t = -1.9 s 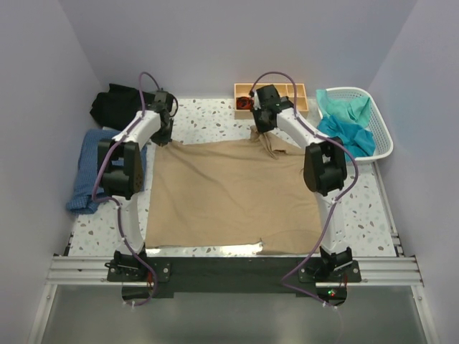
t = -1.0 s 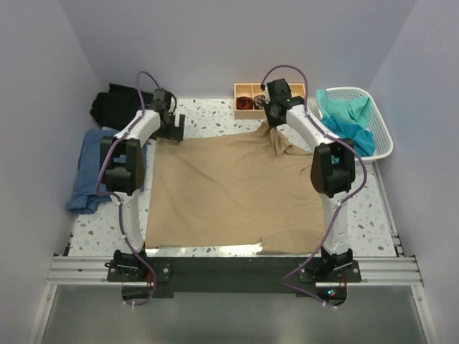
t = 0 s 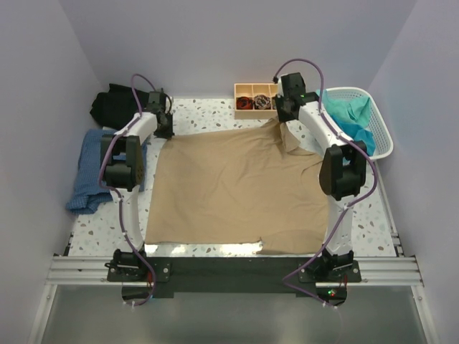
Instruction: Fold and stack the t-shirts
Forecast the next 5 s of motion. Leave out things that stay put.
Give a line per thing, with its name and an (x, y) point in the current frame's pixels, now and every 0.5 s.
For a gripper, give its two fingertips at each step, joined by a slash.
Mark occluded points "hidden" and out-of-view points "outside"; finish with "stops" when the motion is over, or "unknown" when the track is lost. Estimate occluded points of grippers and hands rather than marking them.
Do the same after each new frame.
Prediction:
tan t-shirt: (239, 189) (238, 192) (238, 198) (238, 201) stops
robot's left gripper: (169, 138)/(170, 138) (166, 143)/(166, 143) (162, 145)/(162, 145) (165, 161)/(165, 161) (156, 167)/(169, 165) (165, 151)/(173, 150) (171, 161)/(177, 160) (174, 175)/(178, 174) (174, 186)/(178, 185) (176, 168)/(180, 167) (168, 179)/(172, 179)
robot's right gripper: (283, 119)/(284, 119) (285, 134)/(285, 134) (285, 167)/(285, 167) (289, 172)/(289, 172) (276, 187)/(292, 183) (274, 165)/(292, 163) (268, 170)/(286, 168) (267, 170)/(284, 168) (266, 177)/(283, 175) (266, 177)/(284, 174) (278, 177)/(297, 175)

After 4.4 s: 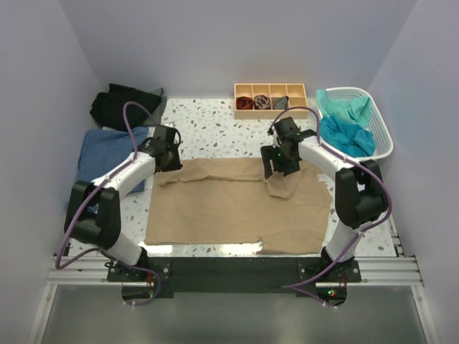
robot's left gripper: (174, 168)/(178, 167) (170, 180)/(174, 179) (164, 176)/(170, 176) (164, 163)/(171, 162) (177, 161)/(185, 160) (180, 166)/(188, 165) stops
robot's right gripper: (266, 177)/(283, 175) (275, 176)/(295, 173) (286, 182)/(305, 184) (284, 183)/(293, 186) (286, 187)/(287, 188) (292, 177)/(292, 177) (289, 185)/(290, 186) (289, 190)/(304, 193) (300, 179)/(309, 181) (300, 170)/(307, 173) (302, 166)/(302, 166)

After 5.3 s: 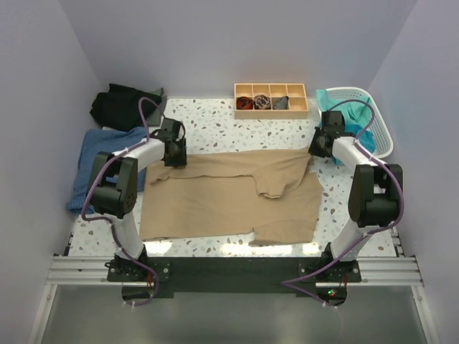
tan t-shirt: (232, 195) (230, 194) (230, 194) (232, 190) (234, 183) (235, 176) (235, 176) (237, 176) (242, 176) stops
robot's left gripper: (176, 165)/(184, 165) (173, 164)/(186, 164) (176, 161)/(191, 160) (176, 165)/(190, 164) (183, 147)/(197, 147) (176, 150)/(193, 150) (172, 153)/(188, 152) (164, 155)/(179, 153) (158, 153)/(173, 152) (174, 160)/(191, 159) (166, 197)/(184, 193)
robot's right gripper: (313, 153)/(313, 154) (308, 155)/(322, 159) (290, 167)/(303, 172) (281, 164)/(292, 168) (291, 152)/(304, 156) (291, 144)/(305, 148) (282, 149)/(295, 153) (286, 155)/(300, 159) (291, 152)/(309, 155) (290, 176)/(307, 181) (292, 207)/(308, 216)

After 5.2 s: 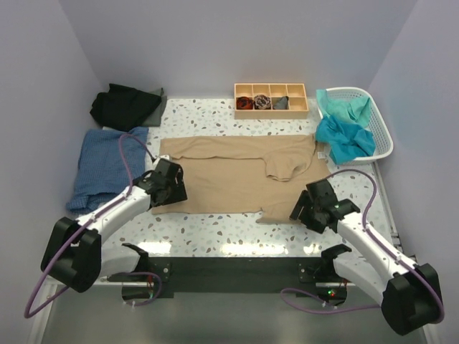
tan t-shirt: (242, 176) (242, 176) (242, 176) (242, 176) (242, 176) (242, 176) (242, 175) (242, 171) (242, 165) (242, 161) (242, 161)
robot's left gripper: (165, 201)/(183, 197) (171, 204)/(178, 202) (167, 204)/(179, 201) (169, 204)/(181, 200) (170, 213)/(182, 208) (165, 216)/(175, 212) (168, 208)/(168, 208) (166, 192)/(166, 192) (163, 179)/(163, 179) (171, 168)/(171, 168) (156, 163)/(180, 161)
robot's right gripper: (291, 217)/(306, 226) (298, 220)/(298, 220) (298, 212)/(298, 212) (298, 213)/(298, 213) (298, 212)/(298, 213) (299, 211)/(299, 211) (299, 202)/(299, 202) (298, 185)/(298, 186) (297, 174)/(297, 174) (306, 157)/(307, 158) (292, 151)/(305, 153)

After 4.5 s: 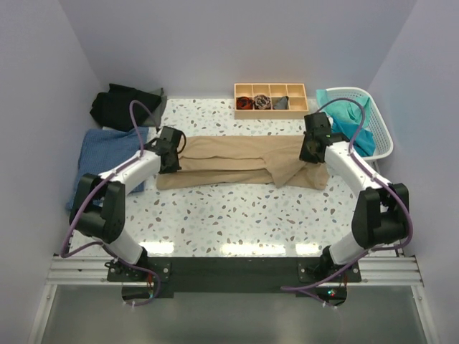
robot's left gripper: (170, 170)/(170, 170) (156, 164)/(180, 162) (161, 166)/(185, 164) (163, 168)/(187, 166) (163, 169)/(187, 167) (164, 173)/(188, 172) stops
robot's right gripper: (307, 159)/(307, 159) (294, 151)/(306, 153) (283, 174)/(294, 177) (278, 176)/(283, 178) (278, 162)/(279, 162) (269, 147)/(272, 148) (278, 141)/(289, 144) (285, 170)/(296, 173) (284, 167)/(291, 169) (288, 159)/(289, 159) (293, 141)/(294, 142)

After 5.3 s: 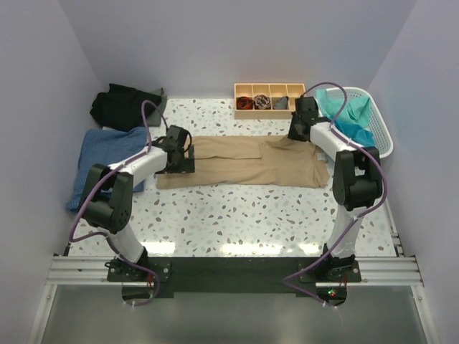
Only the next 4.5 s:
tan t-shirt: (242, 161) (242, 161) (242, 161) (242, 166) (239, 183) (234, 205) stops
robot's left gripper: (165, 172)/(188, 171) (168, 165)/(191, 164) (181, 151)/(203, 150) (176, 165)/(198, 164) (193, 204)/(216, 206) (209, 249)/(231, 258) (213, 202)/(240, 209) (217, 187)/(240, 196) (218, 205)/(240, 214) (233, 216)/(254, 225)
robot's right gripper: (291, 136)/(296, 138) (285, 137)/(302, 140) (278, 153)/(295, 156) (276, 150)/(293, 153) (271, 147)/(288, 148) (238, 157)/(254, 150) (253, 143)/(273, 136) (264, 158)/(284, 155) (253, 151)/(272, 146) (242, 143)/(260, 138)

